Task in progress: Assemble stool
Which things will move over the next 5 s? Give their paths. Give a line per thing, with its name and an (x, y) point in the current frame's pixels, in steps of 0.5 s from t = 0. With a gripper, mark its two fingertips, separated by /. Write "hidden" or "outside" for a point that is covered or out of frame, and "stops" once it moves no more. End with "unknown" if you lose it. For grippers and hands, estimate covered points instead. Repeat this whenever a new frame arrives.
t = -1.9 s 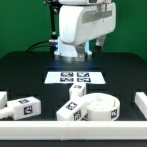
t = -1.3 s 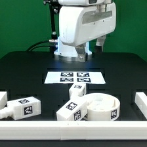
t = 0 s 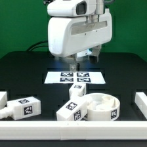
round white stool seat: (101, 107) (101, 107) (101, 107) (101, 107) (101, 107) (103, 107) (111, 110) (125, 114) (126, 115) (123, 115) (123, 115)
white stool leg: (73, 108) (73, 108) (73, 108) (73, 108) (73, 108) (75, 108) (81, 109) (90, 111) (90, 111) (88, 111) (88, 111)
gripper: (76, 69)/(91, 63) (80, 70)/(97, 64) (89, 90)/(105, 83) (95, 95)/(111, 88) (99, 104)/(114, 96) (102, 105)/(113, 99) (111, 105)/(118, 102) (127, 113)/(134, 109) (128, 113)/(135, 109) (122, 105)/(137, 97) (123, 92)/(138, 85)

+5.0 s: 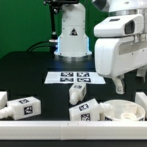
white stool leg: (88, 111) (88, 111) (88, 111) (88, 111) (88, 111) (88, 110) (95, 94) (99, 81) (97, 79) (105, 82) (109, 86)
gripper: (123, 92)/(138, 85) (114, 85)/(119, 78) (102, 91)/(102, 84) (86, 109)/(83, 99) (86, 117)/(84, 106) (85, 114)/(84, 109) (100, 79)/(99, 76) (102, 81)/(100, 79) (98, 79)/(93, 76) (111, 80)/(101, 80) (109, 82)/(97, 82)

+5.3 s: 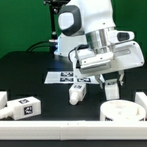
gripper: (117, 86)/(106, 88) (121, 87)/(105, 90) (129, 75)/(107, 78) (118, 79)/(103, 81) (125, 79)/(121, 79) (125, 81)/(134, 78) (116, 84)/(138, 79) (107, 84)/(132, 80) (106, 80)/(132, 79) (106, 80)/(130, 80) (105, 82)/(129, 81)

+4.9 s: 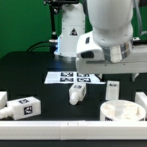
white stool leg: (113, 90) (113, 90) (113, 90) (113, 90) (113, 87) (115, 77) (118, 68) (127, 60) (127, 66) (124, 82) (131, 86)
white stool leg: (77, 93) (77, 93) (77, 93) (77, 92) (78, 90) stops
gripper: (105, 80)/(129, 80) (104, 90)/(128, 85) (98, 88)/(121, 86) (100, 88)/(123, 88) (103, 92)/(126, 92) (109, 91)/(121, 90) (110, 75)/(123, 74) (115, 63)/(129, 60) (122, 62)/(138, 59) (118, 78)/(134, 75) (127, 80)/(142, 78)

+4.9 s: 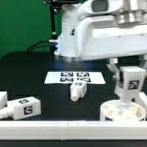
round white stool seat: (123, 115) (123, 115) (123, 115) (123, 115) (123, 114) (123, 114) (122, 114) (122, 114) (124, 114) (126, 113) (127, 113)
white stool leg: (130, 85) (139, 89) (133, 95) (134, 96) (135, 101) (134, 105) (133, 105) (133, 105) (134, 105) (136, 104) (136, 104)
gripper: (119, 80)/(135, 78) (134, 83)/outside (126, 90)/(141, 88) (128, 91)/(142, 88) (128, 96)/(143, 94) (128, 101)/(142, 98) (122, 102)/outside (121, 102)/outside (127, 101)/(143, 98) (130, 100)/outside (128, 99)/(144, 99)

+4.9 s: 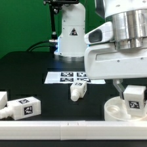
gripper: (128, 99)/(145, 99) (131, 98)/(143, 101) (137, 99)/(139, 103) (145, 99)/(140, 104) (140, 83)/outside (134, 80)/outside (129, 73)/outside (137, 76)/outside (135, 80)/outside (134, 99)/outside (135, 99)/outside

